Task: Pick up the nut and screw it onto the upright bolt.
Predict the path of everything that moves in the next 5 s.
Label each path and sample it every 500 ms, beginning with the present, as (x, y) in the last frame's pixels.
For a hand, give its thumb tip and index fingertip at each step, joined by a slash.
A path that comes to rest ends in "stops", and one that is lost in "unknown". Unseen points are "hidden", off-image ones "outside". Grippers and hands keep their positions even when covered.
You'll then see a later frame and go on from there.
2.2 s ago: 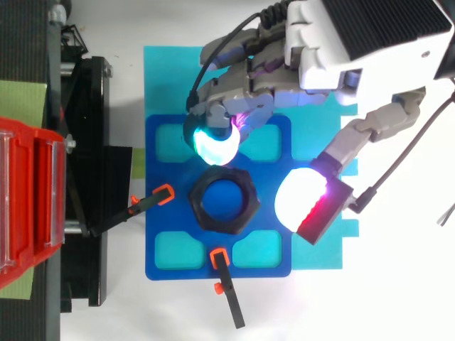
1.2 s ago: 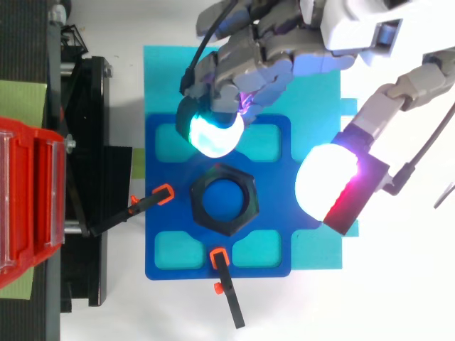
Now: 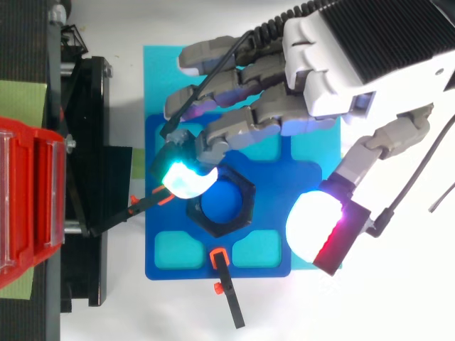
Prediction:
five-fingered robot hand: (310, 235)/(187, 183) (302, 222)/(186, 175) (297, 224)/(181, 181) (304, 213)/(192, 171) (317, 196)/(224, 153) (324, 184)/(256, 142) (318, 199)/(191, 150) (306, 216)/(173, 168) (292, 233)/(167, 189) (279, 250)/(161, 210) (276, 250)/(166, 213)

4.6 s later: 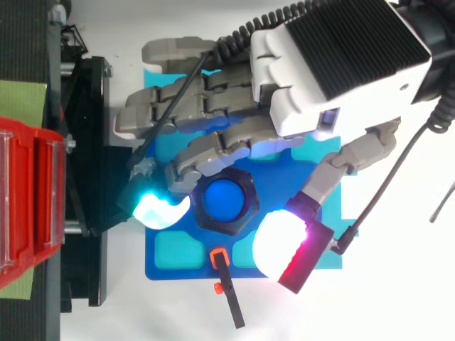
five-fingered robot hand: (276, 254)/(159, 215) (276, 249)/(167, 212) (283, 239)/(178, 198) (301, 200)/(218, 158) (316, 169)/(244, 131) (312, 177)/(215, 141) (295, 211)/(182, 173) (298, 202)/(195, 164) (300, 195)/(219, 156) (320, 168)/(229, 123) (352, 127)/(227, 75)

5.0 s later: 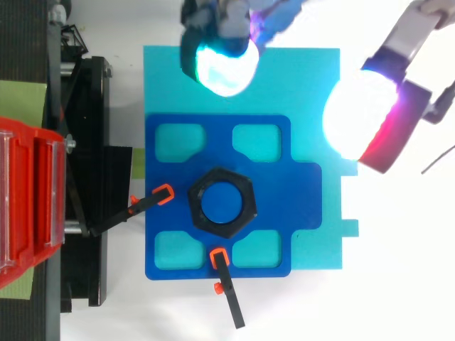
five-fingered robot hand: (352, 127)/(227, 75) (314, 175)/(181, 149) (290, 222)/(164, 194) (268, 248)/(152, 218) (260, 241)/(158, 213) (265, 230)/(172, 199) (272, 216)/(186, 179) (280, 199)/(214, 160) (289, 188)/(222, 152) (292, 189)/(181, 157) (281, 210)/(167, 178)

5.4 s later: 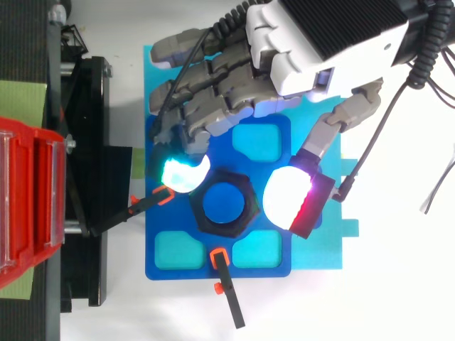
five-fingered robot hand: (284, 207)/(184, 177) (284, 193)/(214, 156) (289, 190)/(231, 156) (291, 190)/(229, 146) (299, 192)/(202, 148) (293, 220)/(138, 182) (292, 236)/(154, 202) (296, 228)/(164, 195) (303, 222)/(171, 188) (310, 216)/(178, 180) (317, 208)/(188, 171)

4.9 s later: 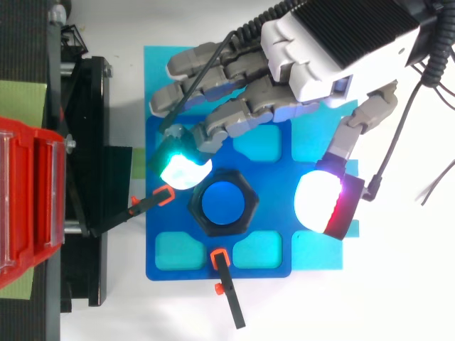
five-fingered robot hand: (315, 211)/(184, 174) (324, 197)/(203, 160) (332, 184)/(222, 146) (336, 179)/(226, 141) (319, 212)/(173, 170) (300, 230)/(155, 189) (289, 224)/(158, 185) (288, 223)/(170, 184) (291, 218)/(177, 178) (297, 201)/(201, 159) (304, 187)/(224, 145)

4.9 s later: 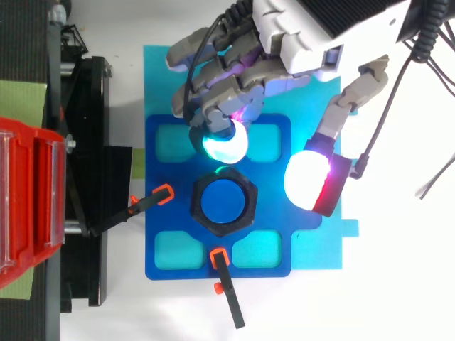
five-fingered robot hand: (303, 189)/(227, 147) (310, 180)/(213, 139) (305, 198)/(168, 159) (300, 205)/(173, 176) (296, 211)/(178, 190) (298, 205)/(193, 178) (304, 192)/(207, 162) (314, 181)/(209, 153) (321, 176)/(199, 153) (316, 186)/(171, 174) (314, 178)/(177, 170)

